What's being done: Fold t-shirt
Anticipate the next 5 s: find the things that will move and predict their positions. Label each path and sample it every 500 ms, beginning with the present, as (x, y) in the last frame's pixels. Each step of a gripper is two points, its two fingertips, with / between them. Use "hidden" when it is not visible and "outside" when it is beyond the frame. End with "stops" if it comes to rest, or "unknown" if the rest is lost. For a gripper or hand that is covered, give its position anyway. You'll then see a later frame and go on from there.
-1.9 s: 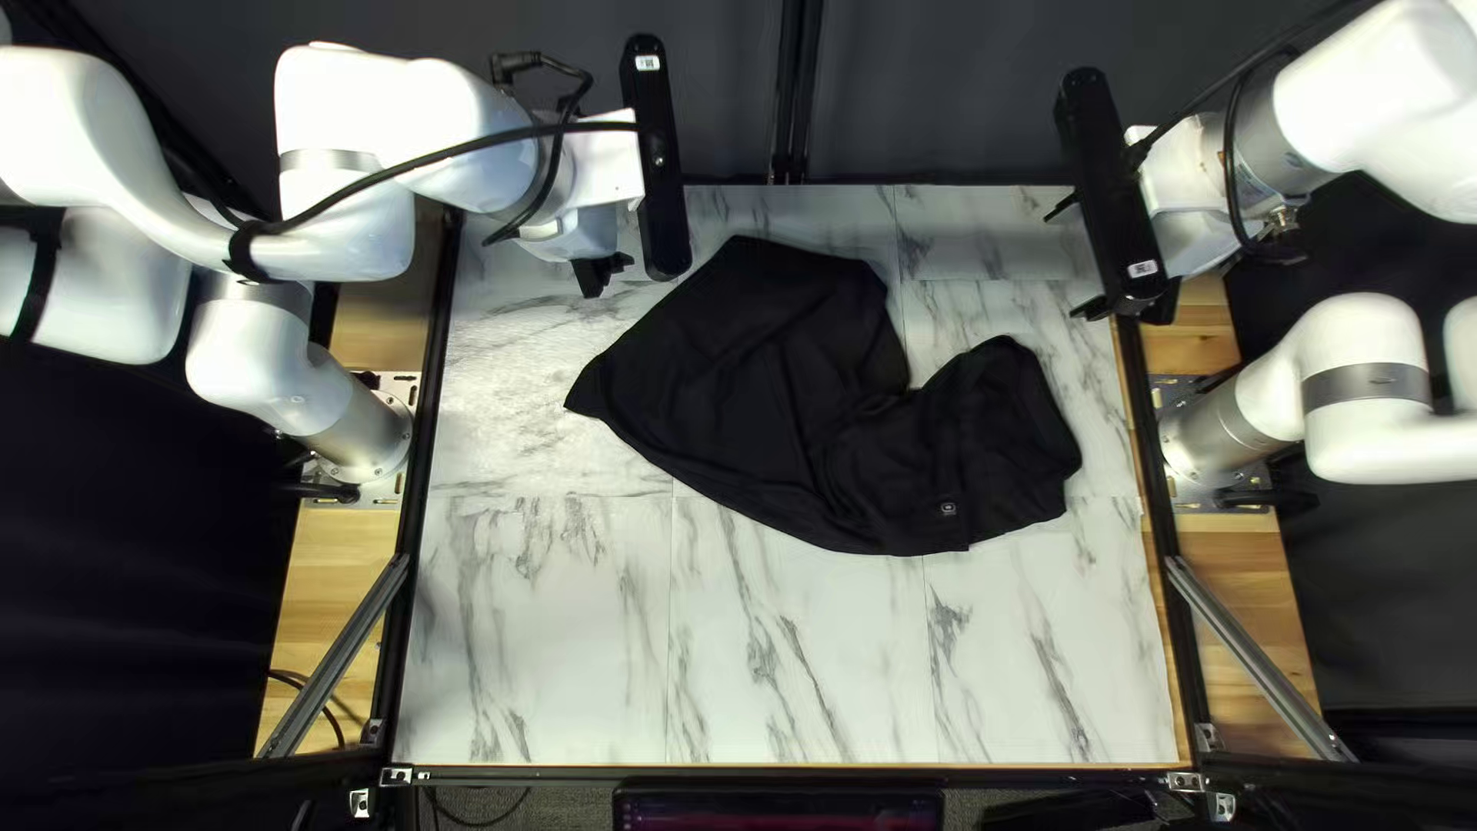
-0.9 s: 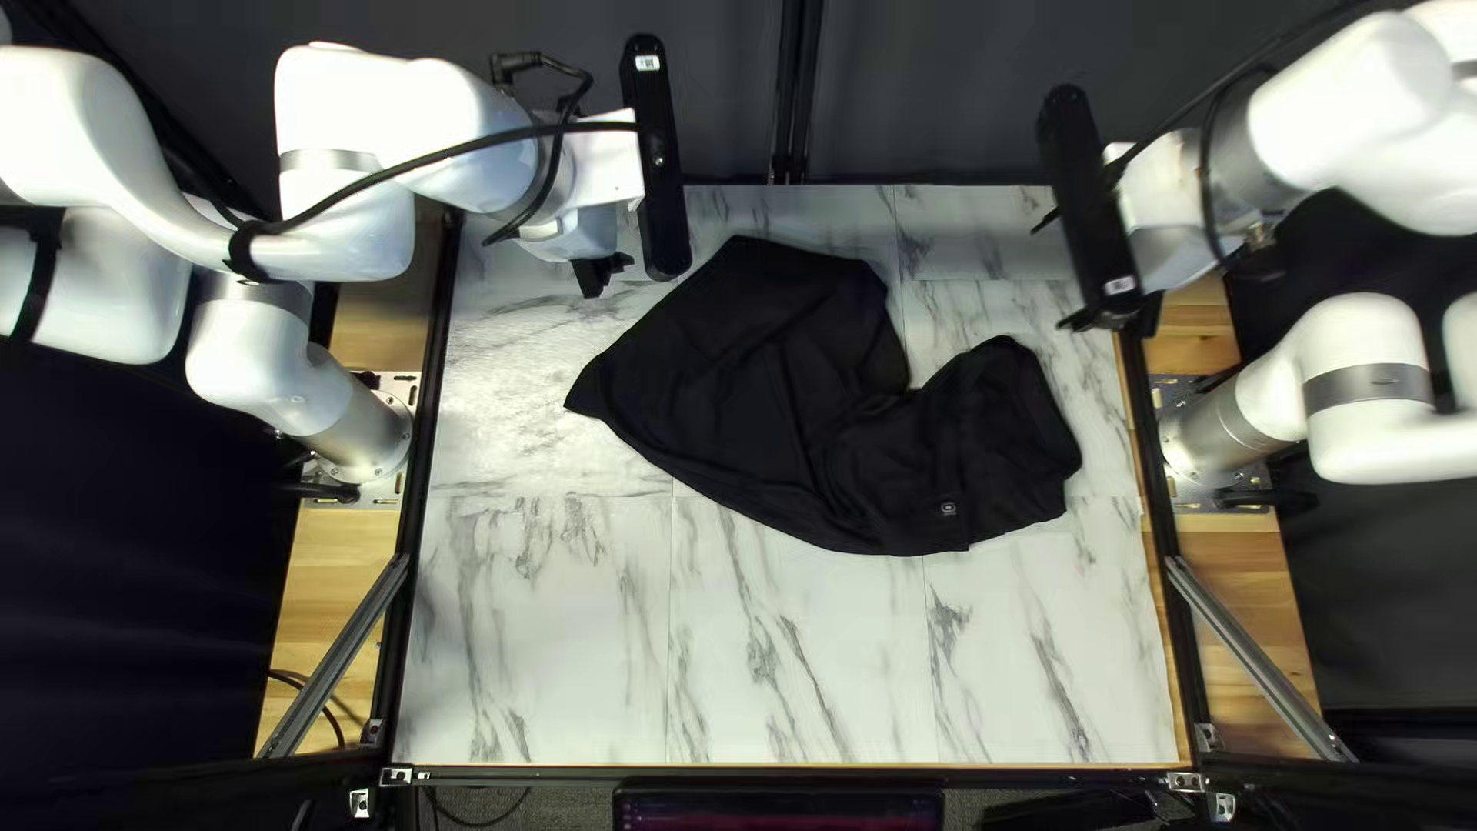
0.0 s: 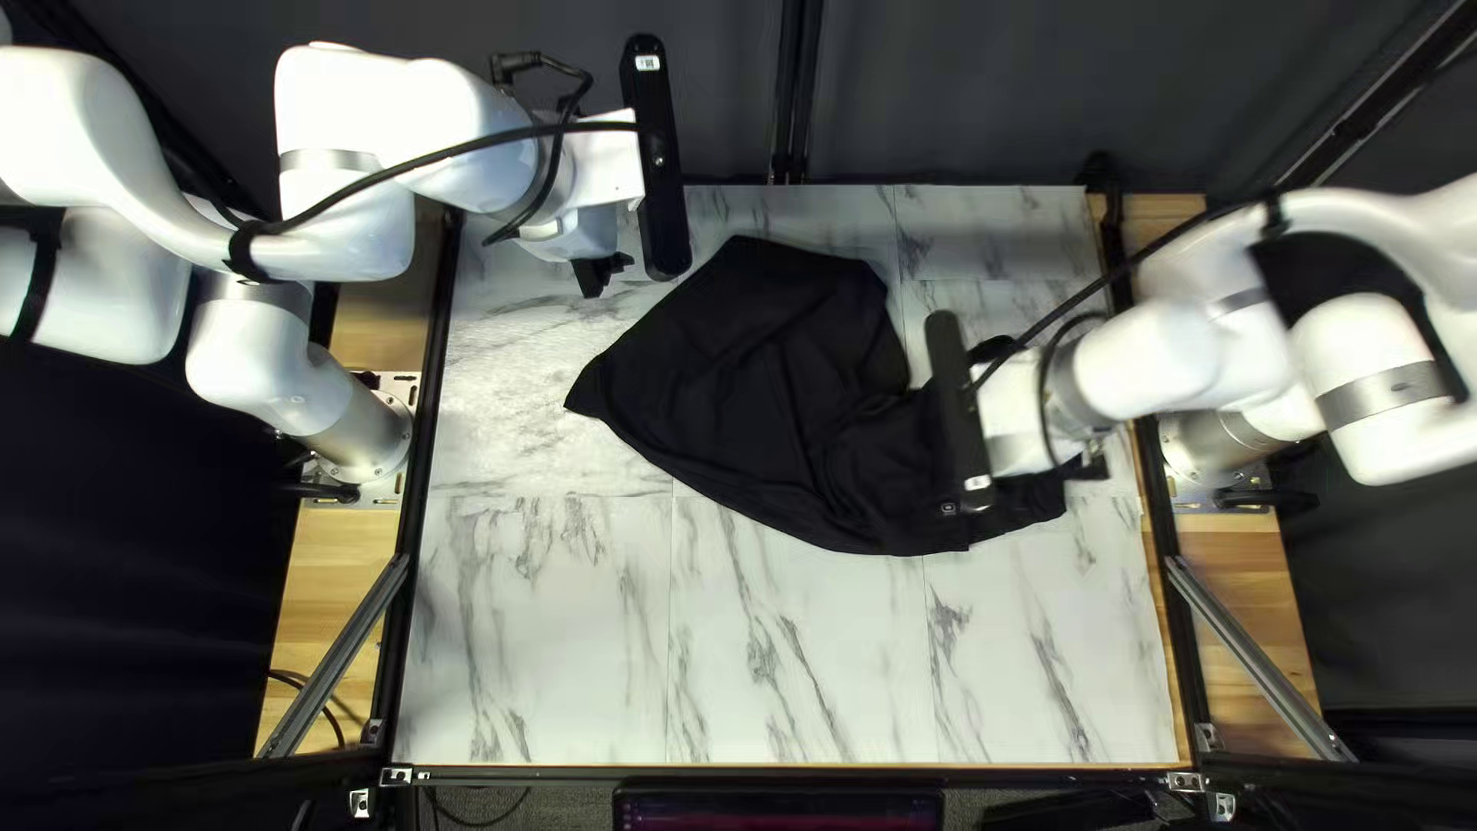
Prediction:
right gripper: (928, 397)/(944, 480) (920, 424)/(934, 499) (923, 462)/(939, 526) (945, 493)/(950, 509) (942, 480)/(944, 492) (955, 467)/(957, 478) (968, 453)/(971, 465) (986, 395)/(988, 407) (1005, 322)/(1006, 334) (1024, 250)/(1024, 261) (1002, 243)/(1000, 289)

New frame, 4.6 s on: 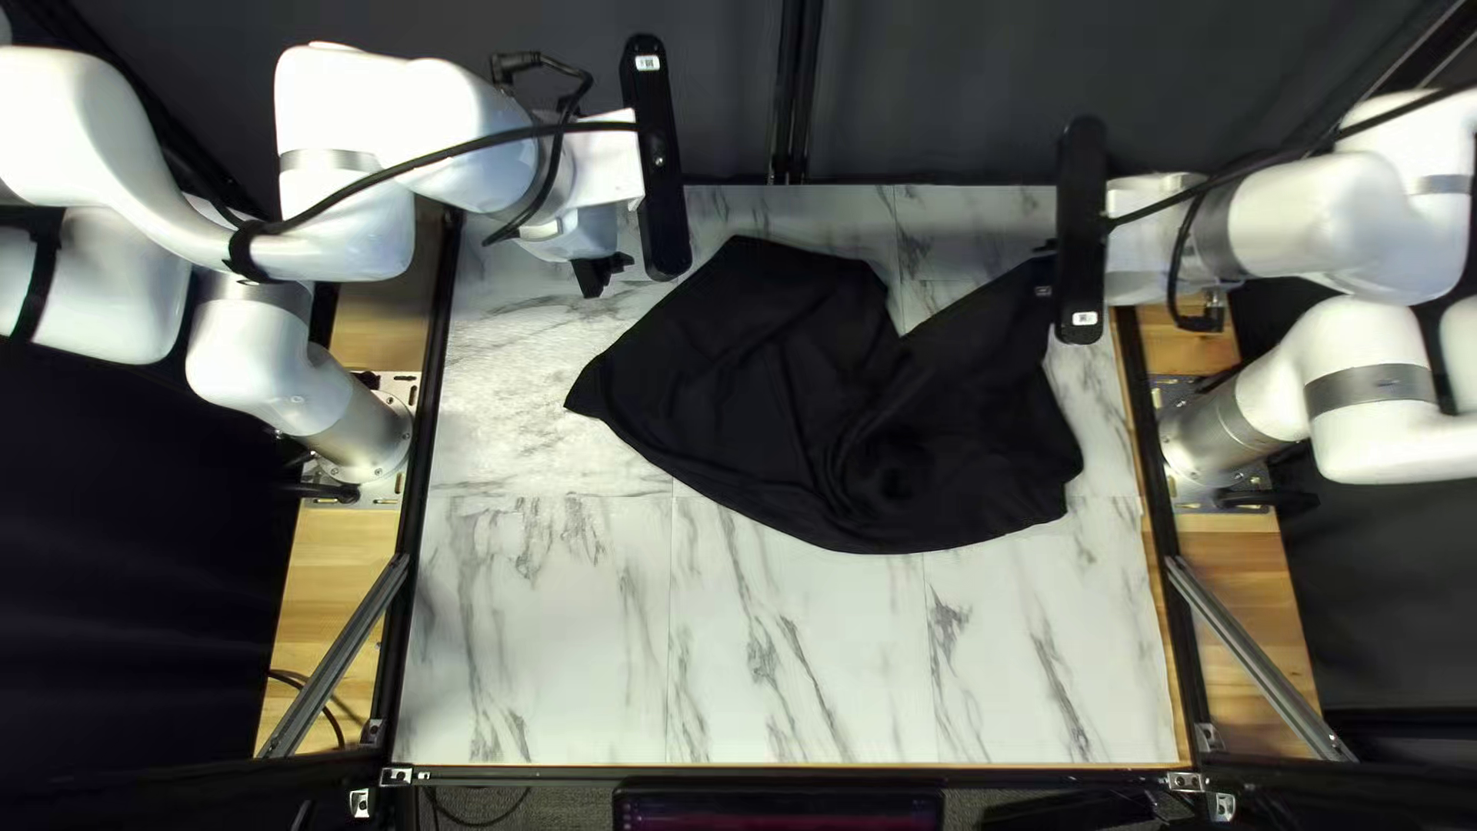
left gripper: (591, 293)/(625, 261) (591, 293)/(625, 261) (591, 293)/(625, 261) (591, 293)/(625, 261) (591, 293)/(625, 261) (590, 315)/(624, 279) (588, 363)/(622, 321) (587, 412)/(619, 363) (582, 471)/(608, 406) (580, 483)/(602, 415) (582, 469)/(602, 410)
right gripper: (1029, 249)/(1029, 263) (992, 240)/(989, 299) (1047, 244)/(1050, 334) (1101, 289)/(1110, 397) (1163, 299)/(1171, 406) (1210, 234)/(1212, 334) stops

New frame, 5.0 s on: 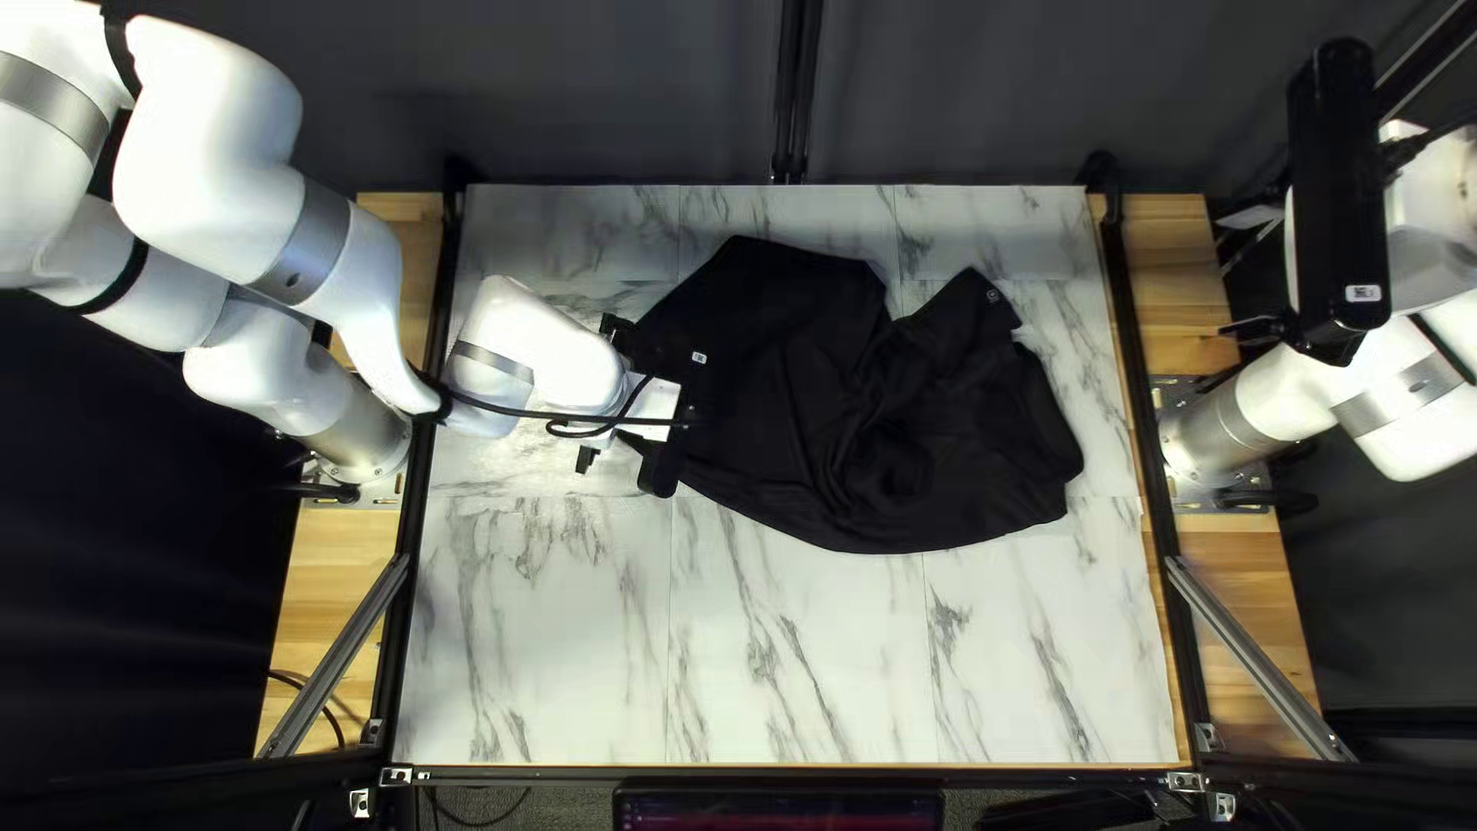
black t-shirt: (831, 397) (829, 399) (822, 406) (799, 418) (781, 426) (776, 428) stops
left gripper: (581, 471)/(602, 409) (583, 447)/(593, 420) (568, 460)/(572, 448) (533, 519)/(537, 507) (519, 537)/(530, 510) (527, 510)/(550, 457) (554, 427)/(577, 362) (554, 385)/(573, 320) (549, 383)/(563, 319) (549, 356)/(553, 336) (548, 348)/(551, 336)

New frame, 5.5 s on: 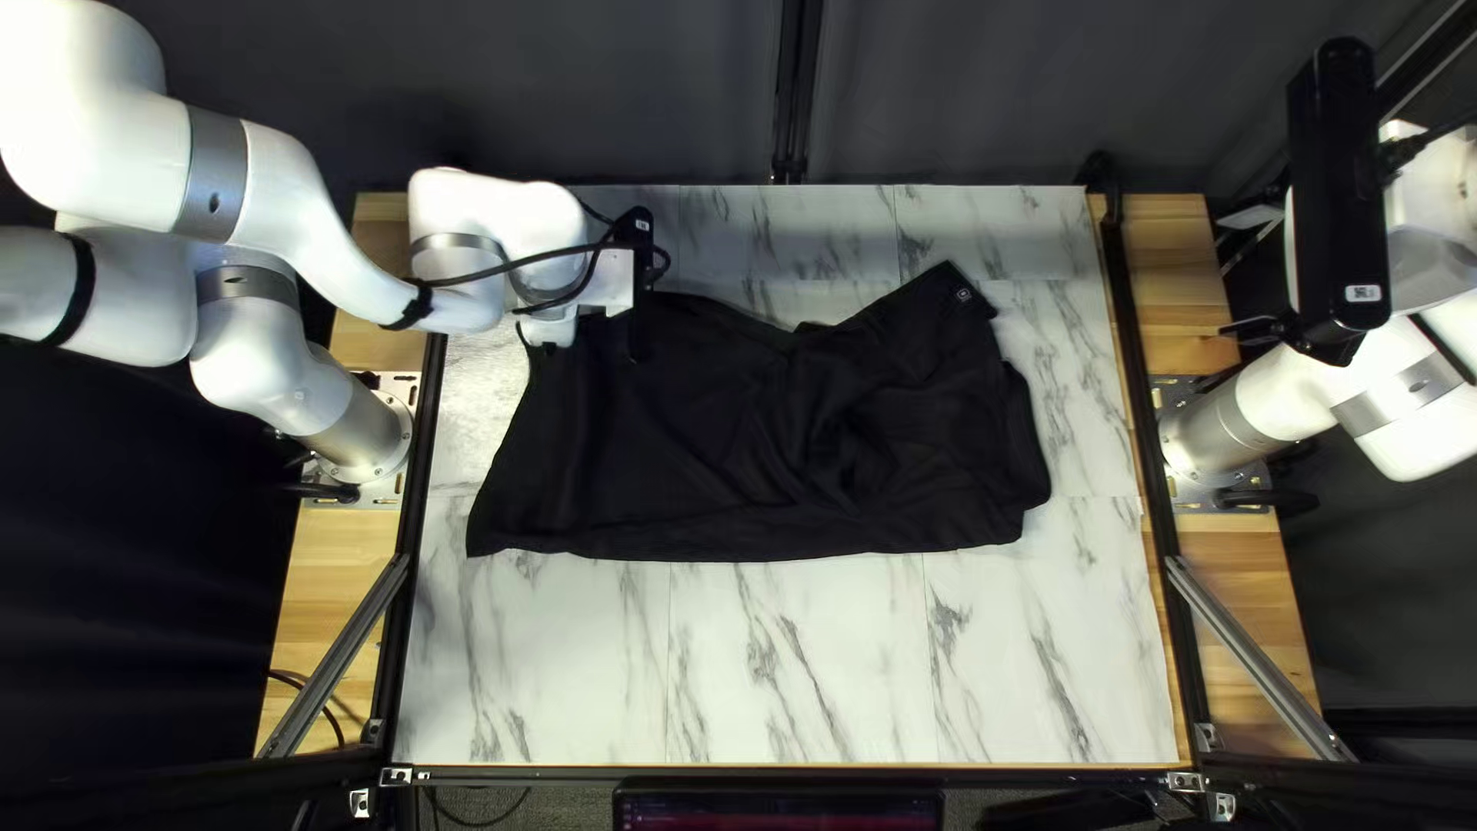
black t-shirt: (766, 427) (766, 427) (766, 427) (766, 427) (766, 427) (766, 428) (765, 436) (764, 453) stops
left gripper: (547, 344)/(549, 332) (605, 345)/(616, 309) (662, 346)/(683, 286) (708, 356)/(731, 297) (718, 372)/(744, 316) (722, 382)/(738, 350) (736, 441)/(743, 430) (703, 502)/(726, 467) (659, 465)/(696, 414) (645, 434)/(688, 389) (657, 442)/(686, 416)

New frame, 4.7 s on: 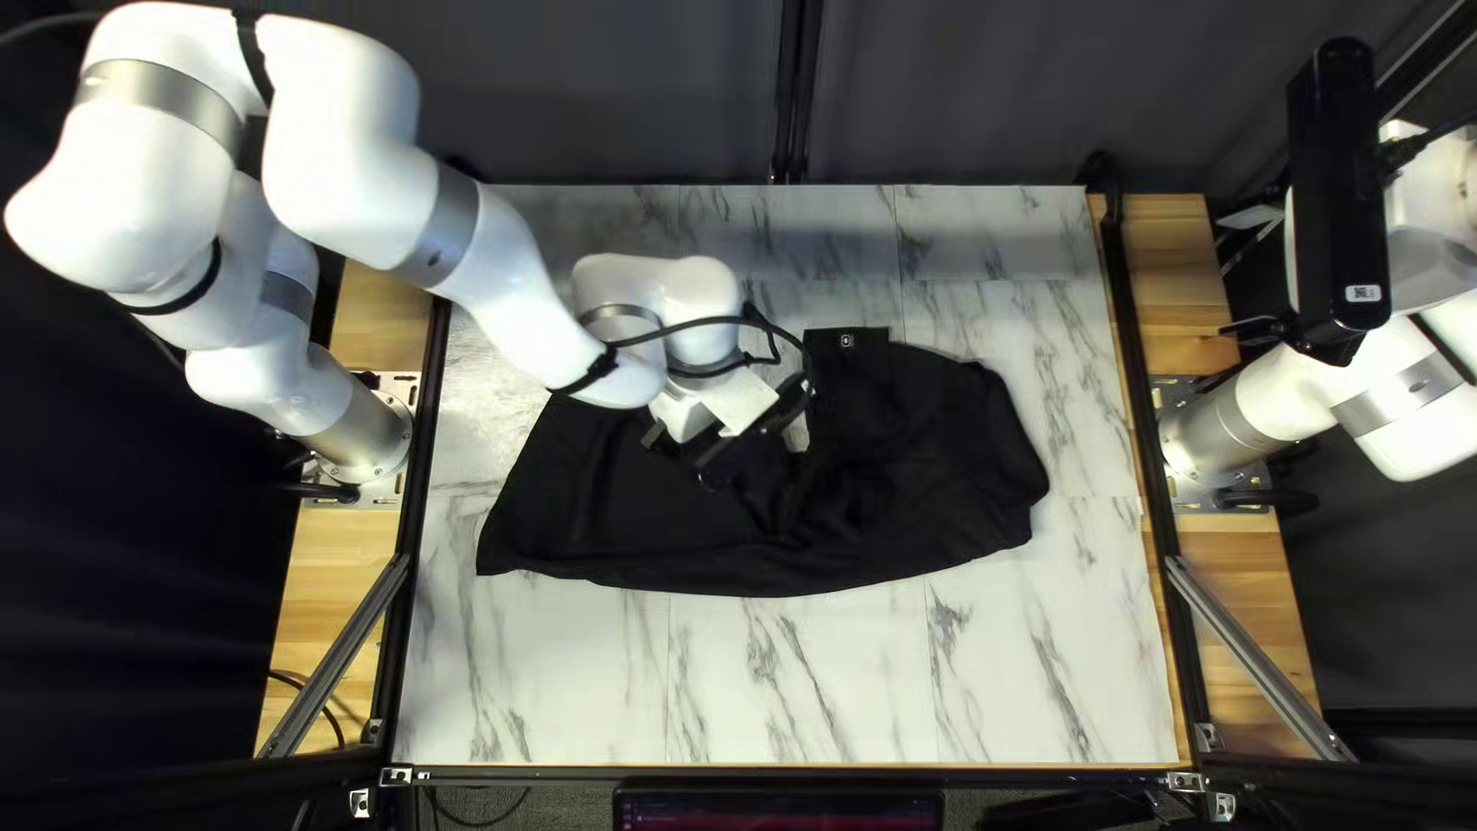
black t-shirt: (764, 462) (764, 462) (766, 467) (768, 474) (771, 480) stops
left gripper: (646, 445)/(692, 404) (665, 440)/(681, 425) (655, 445)/(677, 426) (638, 452)/(674, 422) (621, 459)/(672, 418) (556, 535)/(601, 486) (491, 610)/(529, 554) (516, 619)/(544, 557) (541, 604)/(565, 541) (560, 563)/(566, 549) (561, 503)/(565, 492)

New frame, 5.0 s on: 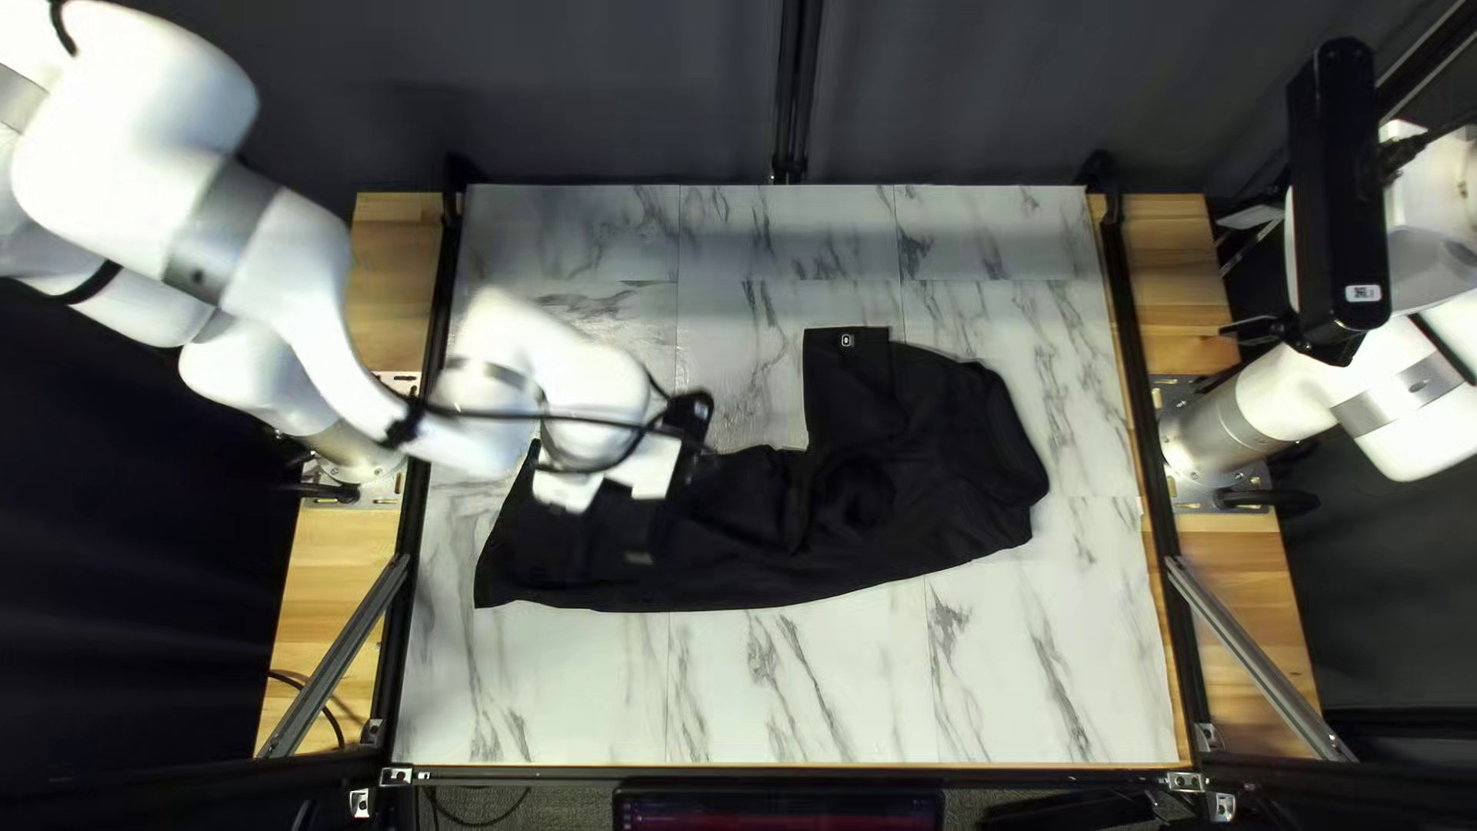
black t-shirt: (778, 489) (759, 478) (752, 470) (729, 443) (725, 439) stops
left gripper: (561, 499)/(565, 487) (563, 360)/(565, 348) (555, 336)/(556, 324) (531, 265)/(529, 254) (539, 267)/(537, 256) (539, 257)/(535, 241) (548, 285)/(538, 250) (543, 349)/(534, 284) (554, 413)/(552, 344) (664, 418)/(666, 350) (725, 432)/(734, 367)

